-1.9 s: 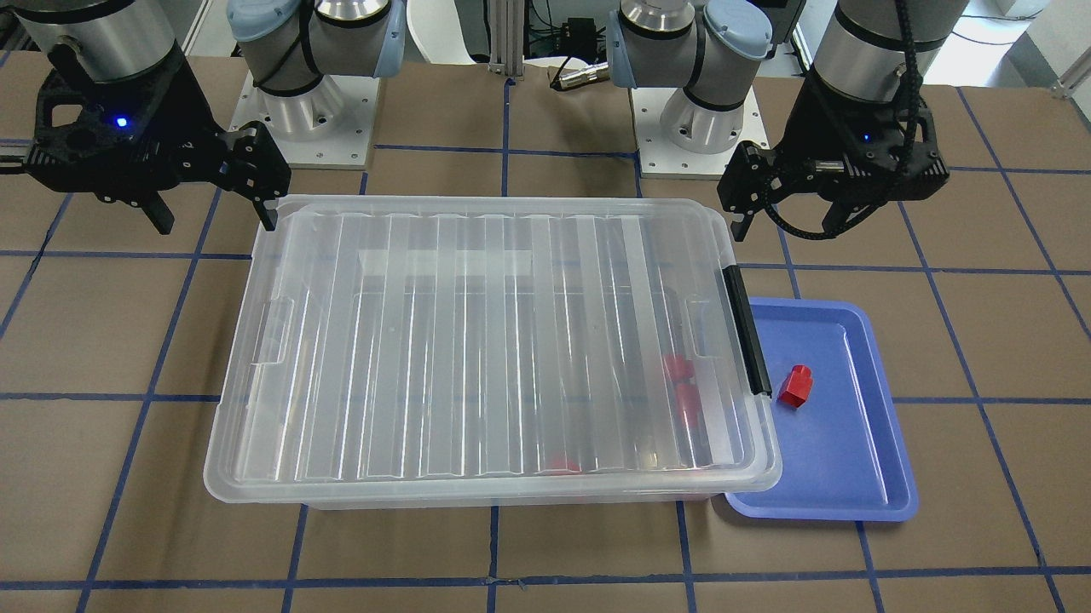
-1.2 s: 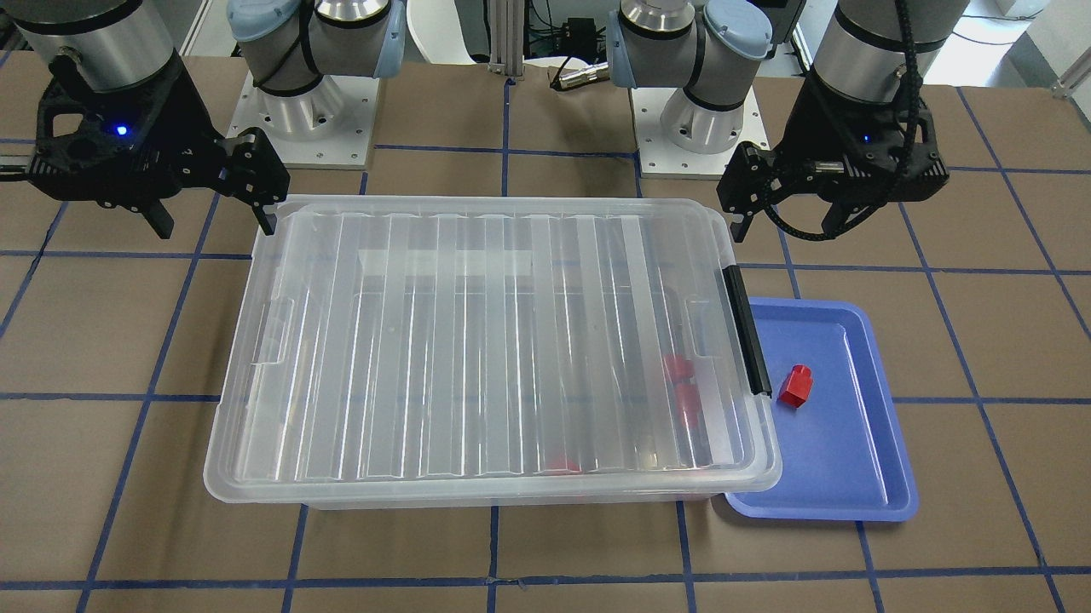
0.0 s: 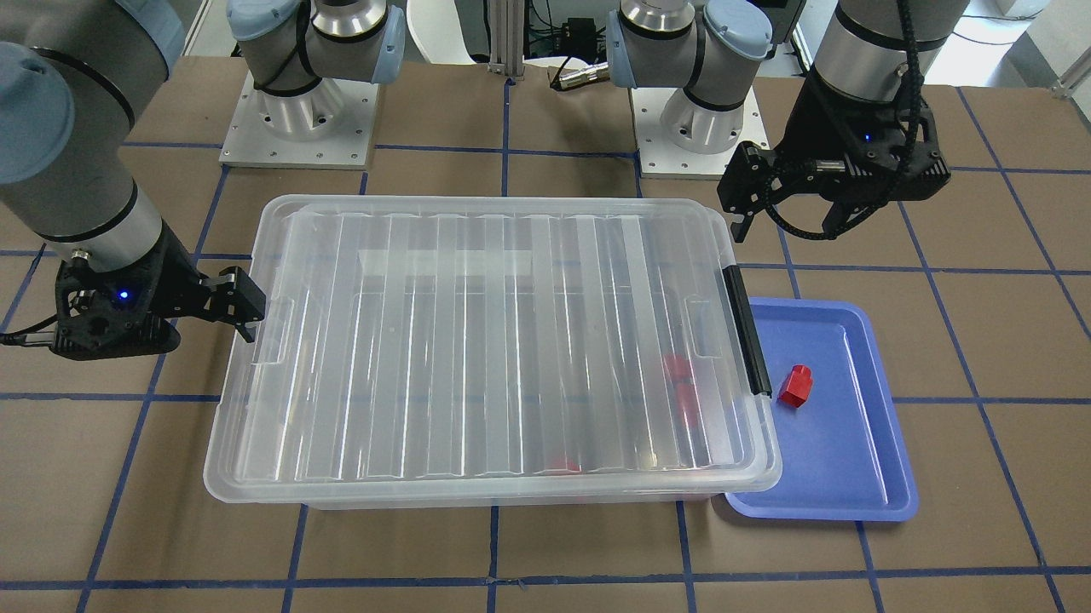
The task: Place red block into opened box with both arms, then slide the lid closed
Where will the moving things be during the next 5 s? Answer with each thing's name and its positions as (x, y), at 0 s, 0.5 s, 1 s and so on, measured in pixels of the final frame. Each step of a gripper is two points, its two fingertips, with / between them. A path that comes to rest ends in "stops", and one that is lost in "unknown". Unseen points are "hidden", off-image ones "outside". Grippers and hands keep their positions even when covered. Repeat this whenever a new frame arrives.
clear plastic lid: (493, 342) (476, 342) (458, 342) (425, 341) (375, 340) (336, 339) (327, 337) (317, 336) stops
robot's left gripper: (822, 235)/(739, 237) (823, 235)/(739, 237) (822, 235)/(738, 238) (823, 235)/(739, 237) (845, 248)/(761, 248) (872, 292)/(801, 285) (874, 335)/(814, 320) (861, 385)/(804, 362) (836, 394)/(784, 372) (821, 396)/(773, 375) (806, 398)/(778, 386)
robot's right gripper: (249, 335)/(165, 343) (255, 352)/(174, 361) (237, 358)/(156, 366) (185, 360)/(103, 369) (122, 356)/(39, 362) (85, 352)/(3, 355) (63, 348)/outside (61, 348)/outside (36, 328)/outside (28, 218)/outside (68, 185)/outside

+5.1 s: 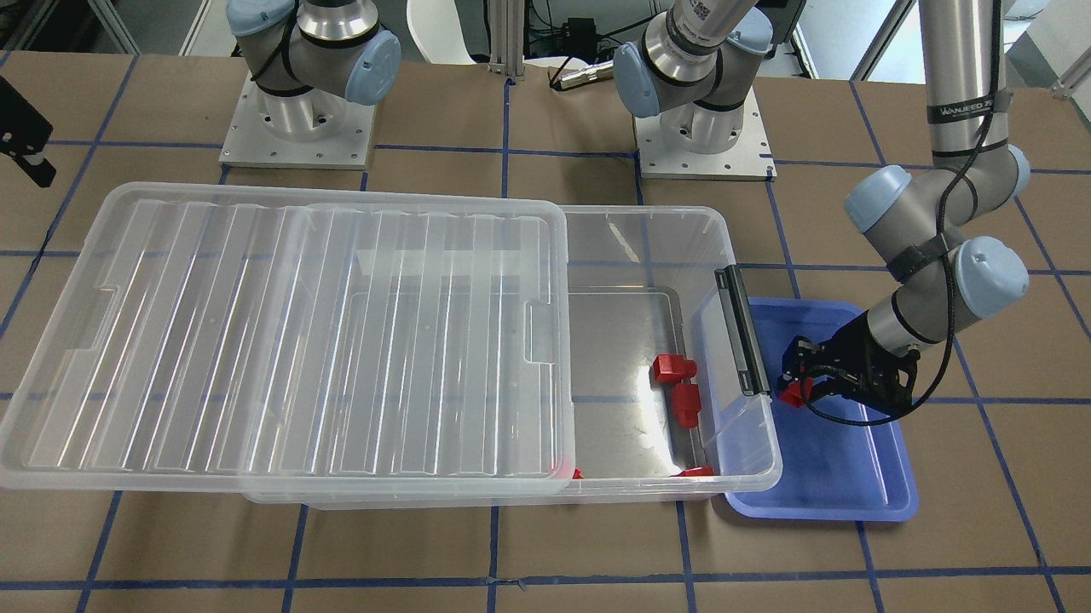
red block: (796, 387) (822, 383) (774, 362) (718, 339) (677, 333) (661, 352) (645, 371) (639, 378) stops
robot's left gripper: (802, 397)/(781, 388) (821, 393)/(800, 386) (862, 347)/(838, 342) (750, 324)/(723, 321) (671, 337)/(645, 335) (665, 360)/(641, 357) (675, 365)/(633, 361) (695, 363)/(644, 358) (754, 311)/(672, 305) (807, 256)/(722, 255) (814, 255)/(730, 256)
robot's right gripper: (100, 192)/(3, 189) (223, 243)/(124, 237) (254, 254)/(154, 249) (262, 251)/(163, 247) (261, 251)/(162, 247) (262, 252)/(163, 248) (262, 253)/(163, 250) (263, 254)/(164, 251) (262, 255)/(163, 251) (262, 255)/(163, 251) (155, 266)/(52, 268)

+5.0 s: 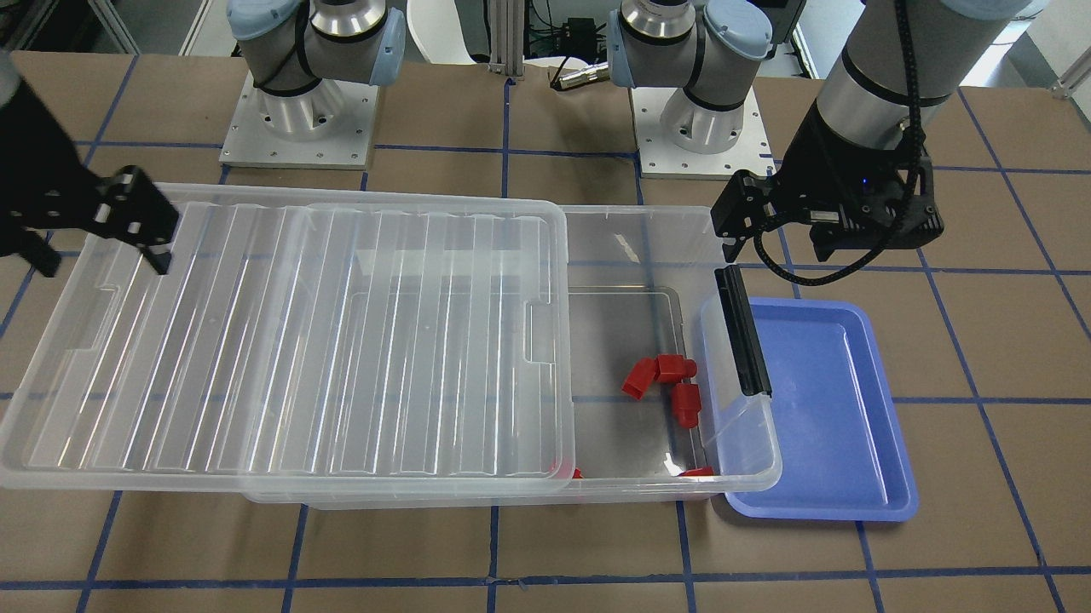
clear plastic lid: (310, 335) (310, 335) (312, 336) (342, 337) (371, 338) (407, 339) (459, 341) (493, 342) stops
robot's right gripper: (163, 265)/(60, 267) outside (36, 309)/outside (52, 312)/outside (98, 316)/(22, 322) (161, 322)/(85, 330) (215, 331)/(139, 338) (239, 331)/(163, 342) (200, 335)/(116, 344) (154, 228)/(55, 235) (232, 194)/(138, 195)

